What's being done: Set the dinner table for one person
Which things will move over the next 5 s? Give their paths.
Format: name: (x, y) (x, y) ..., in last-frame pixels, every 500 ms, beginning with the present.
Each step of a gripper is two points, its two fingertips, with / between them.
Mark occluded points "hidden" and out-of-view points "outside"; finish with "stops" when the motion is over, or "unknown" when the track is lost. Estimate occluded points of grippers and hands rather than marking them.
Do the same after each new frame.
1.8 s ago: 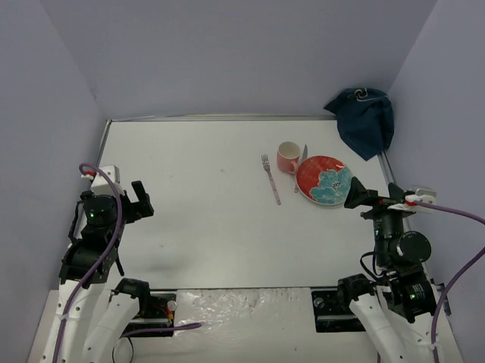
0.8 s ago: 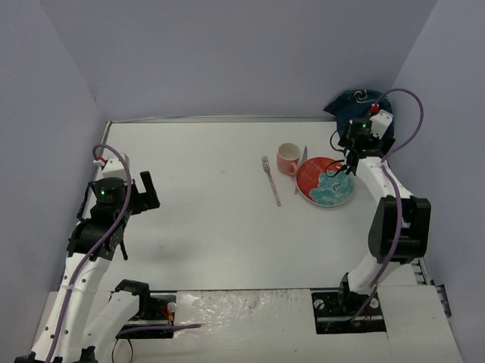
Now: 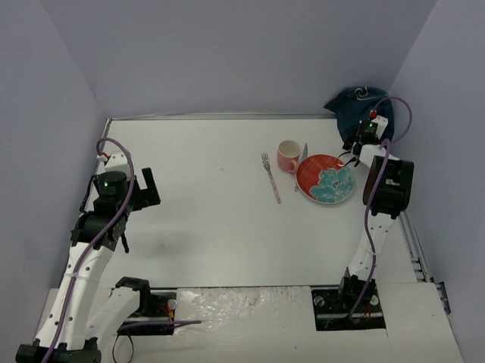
blue cloth placemat: (363, 119) (363, 119) (361, 119) (338, 105) (273, 84) (206, 166) (187, 196) (183, 203) (183, 200) (183, 188) (178, 172)
left gripper: (146, 169)/(104, 170) (146, 170)/(104, 171) (146, 170)/(104, 171) (145, 170)/(103, 171) (143, 171)/(101, 172) (130, 175)/(87, 179) (129, 187)/(87, 195) (145, 195)/(107, 203) (163, 195)/(130, 201) (164, 182)/(135, 182) (159, 160)/(130, 161)
right gripper: (346, 144)/(380, 147) (355, 139)/(371, 141) (360, 135)/(365, 136) (337, 102)/(341, 103) (264, 44)/(268, 43) (188, 166)/(191, 163) (193, 231)/(196, 207) (219, 228)/(226, 205) (242, 206)/(254, 192) (242, 205)/(255, 190) (226, 202)/(243, 189)

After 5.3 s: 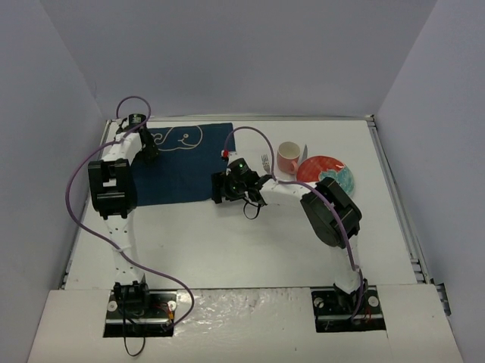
blue cloth placemat: (175, 163) (171, 161) (170, 161) (167, 162) (165, 161) stops
left gripper: (155, 147)/(128, 150) (150, 145)/(123, 147) (148, 144)/(121, 146) (146, 143)/(119, 145) (143, 141)/(116, 144) (142, 141)/(115, 143) (142, 131)/(112, 133) (150, 112)/(115, 114) (158, 127)/(117, 128) (152, 170)/(110, 171) (147, 174)/(104, 175)
right gripper: (217, 201)/(236, 189) (216, 201)/(235, 189) (215, 202)/(235, 189) (210, 203)/(231, 192) (207, 202)/(229, 191) (207, 201)/(232, 189) (217, 191)/(250, 181) (254, 180)/(292, 177) (300, 188)/(334, 189) (318, 193)/(346, 200) (336, 192)/(351, 204)

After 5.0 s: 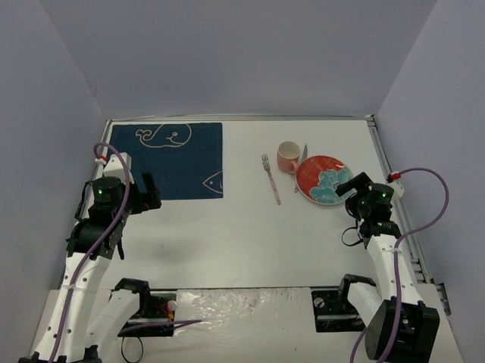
red and teal plate: (325, 181) (325, 181) (325, 181) (324, 180) (322, 179) (322, 180) (328, 169) (318, 156) (247, 157) (234, 165) (230, 161)
left gripper: (146, 174)/(104, 175) (146, 175)/(104, 176) (147, 175)/(104, 176) (148, 175)/(105, 176) (149, 174)/(106, 175) (149, 173)/(106, 174) (153, 169)/(120, 177) (161, 161)/(144, 179) (180, 145)/(191, 176) (187, 146)/(206, 176) (199, 152)/(213, 170)
right gripper: (337, 192)/(351, 204) (335, 195)/(346, 206) (332, 191)/(343, 204) (333, 183)/(344, 200) (334, 183)/(343, 197) (337, 193)/(340, 197) (343, 183)/(346, 187) (334, 169)/(336, 173) (270, 160)/(272, 164) (257, 166)/(259, 169) (254, 163)/(256, 166)

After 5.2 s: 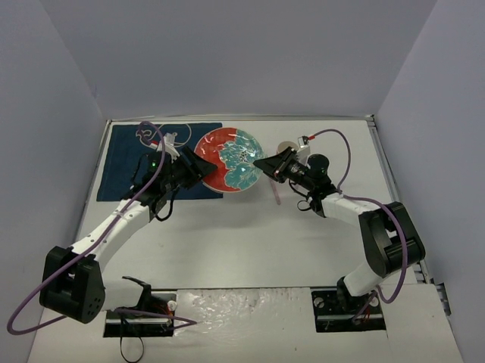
red and teal plate: (229, 160) (228, 160) (226, 167) (214, 173) (193, 169) (174, 159) (162, 146) (159, 145) (163, 153) stops
left gripper: (202, 154)/(216, 169) (213, 165)/(214, 169) (210, 171)/(209, 174) (198, 177)/(197, 180) (179, 175)/(178, 178) (162, 167)/(160, 170) (151, 155)/(149, 158) (148, 153)/(146, 157) (152, 160)/(150, 164) stops
right gripper: (253, 162)/(255, 165) (253, 163)/(254, 166) (252, 166)/(261, 164) (262, 170)/(280, 171) (282, 176)/(303, 185) (296, 183)/(318, 192) (297, 187)/(319, 194) (297, 192)/(318, 197) (296, 196)/(316, 199) stops

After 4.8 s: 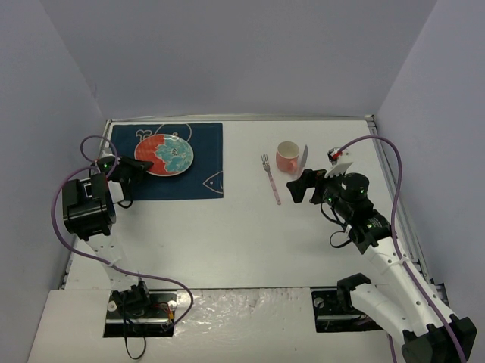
left gripper: (154, 163)/(152, 166) (150, 159)/(150, 164) (142, 153)/(149, 163) (126, 142)/(139, 163) (125, 128)/(109, 144) (136, 146)/(99, 150) (142, 148)/(104, 151) stops
right gripper: (296, 197)/(315, 200) (296, 198)/(315, 201) (296, 199)/(316, 202) (297, 198)/(317, 201) (291, 191)/(318, 191) (285, 184)/(314, 182) (290, 175)/(308, 172) (291, 173)/(302, 171) (293, 170)/(298, 168) (293, 169)/(297, 168) (288, 166)/(292, 165)

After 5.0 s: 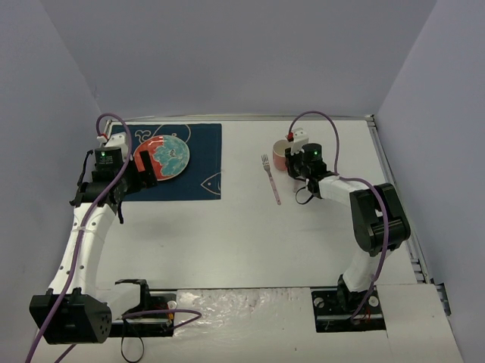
pink mug: (284, 155) (258, 132) (221, 129) (211, 131) (209, 132) (209, 127) stops
right gripper: (289, 168)/(293, 166) (264, 144)/(268, 143) (228, 140)/(232, 138) (218, 141)/(222, 139) (215, 142)/(219, 140) (214, 138)/(218, 136) (214, 141)/(219, 139) (211, 140)/(222, 135) (211, 145)/(238, 125) (248, 149)/(285, 129) (287, 168)/(324, 158)

